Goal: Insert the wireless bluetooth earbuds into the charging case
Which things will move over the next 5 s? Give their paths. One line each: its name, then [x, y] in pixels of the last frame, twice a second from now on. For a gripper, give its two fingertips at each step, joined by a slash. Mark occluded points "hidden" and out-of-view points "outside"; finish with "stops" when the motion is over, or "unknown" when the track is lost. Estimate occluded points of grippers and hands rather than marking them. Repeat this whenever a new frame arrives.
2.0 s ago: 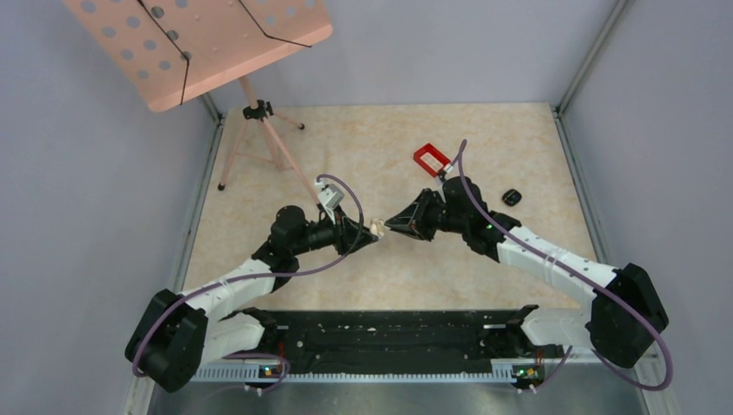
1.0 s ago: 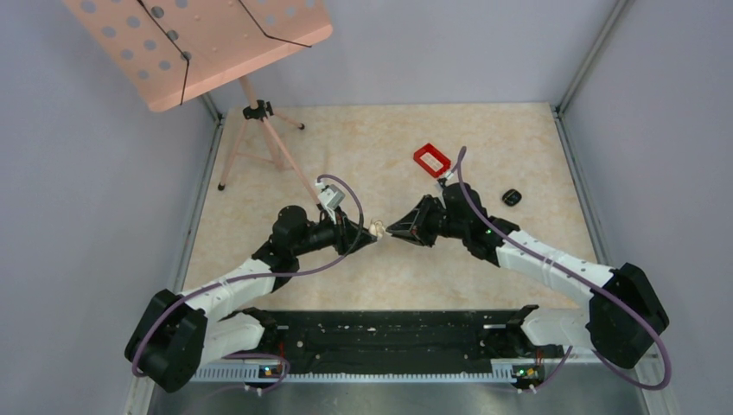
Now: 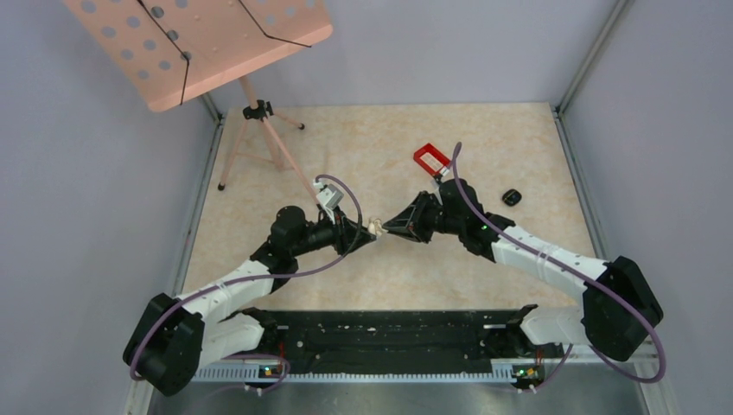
robot's right gripper: [385, 226]/[387, 228] [383, 227]/[385, 229] [384, 226]/[386, 228] [384, 225]/[386, 227] [381, 223]/[383, 225] [377, 222]/[380, 225] [371, 220]/[377, 228] [379, 211]/[386, 219] [391, 214]/[392, 214] [393, 220]/[393, 220] [387, 223]/[388, 223]

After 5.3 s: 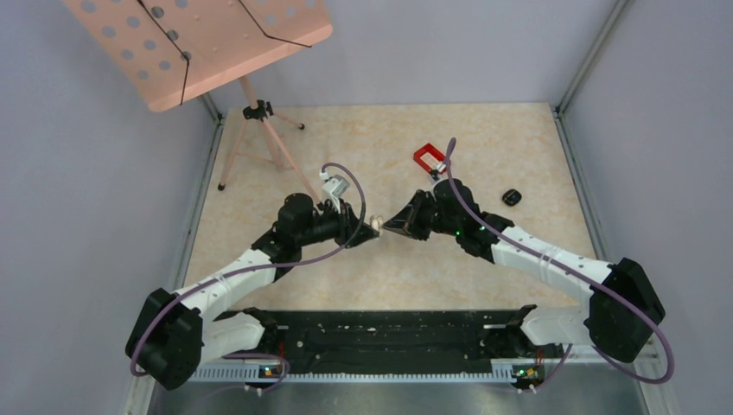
cream charging case: [377, 224] [384, 220] [392, 216] [396, 216] [397, 213] [394, 209] [393, 207] [392, 207] [392, 207] [392, 207] [402, 210]
white earbud: [379, 224] [387, 220] [395, 217] [399, 216] hidden hidden hidden hidden hidden hidden hidden
robot's left gripper: [375, 230]/[377, 232] [373, 227]/[376, 229] [387, 218]/[388, 219] [392, 218]/[392, 218] [392, 214]/[392, 214] [389, 210]/[389, 209] stops
robot's right gripper: [384, 225]/[384, 226] [394, 219]/[398, 222] [409, 216]/[421, 224] [391, 210]/[398, 214] [398, 214]/[402, 216] [405, 212]/[414, 217] [406, 205]/[413, 206] [399, 207]/[401, 208] stops

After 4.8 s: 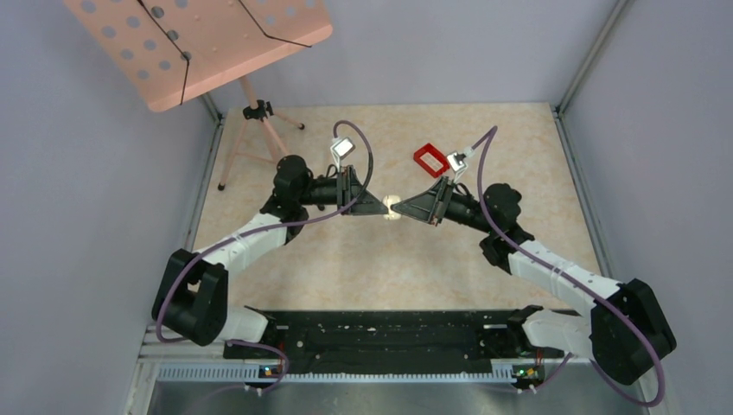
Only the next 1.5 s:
cream charging case: [392, 207] [420, 215] [452, 223] [467, 228]
robot's left gripper: [388, 210]/[388, 209] [369, 196]/[380, 197] [348, 212]/[366, 208] [345, 211]/[364, 207]
robot's right gripper: [393, 206]/[394, 207] [414, 200]/[416, 200] [471, 215]/[473, 219] [469, 213]/[482, 229]

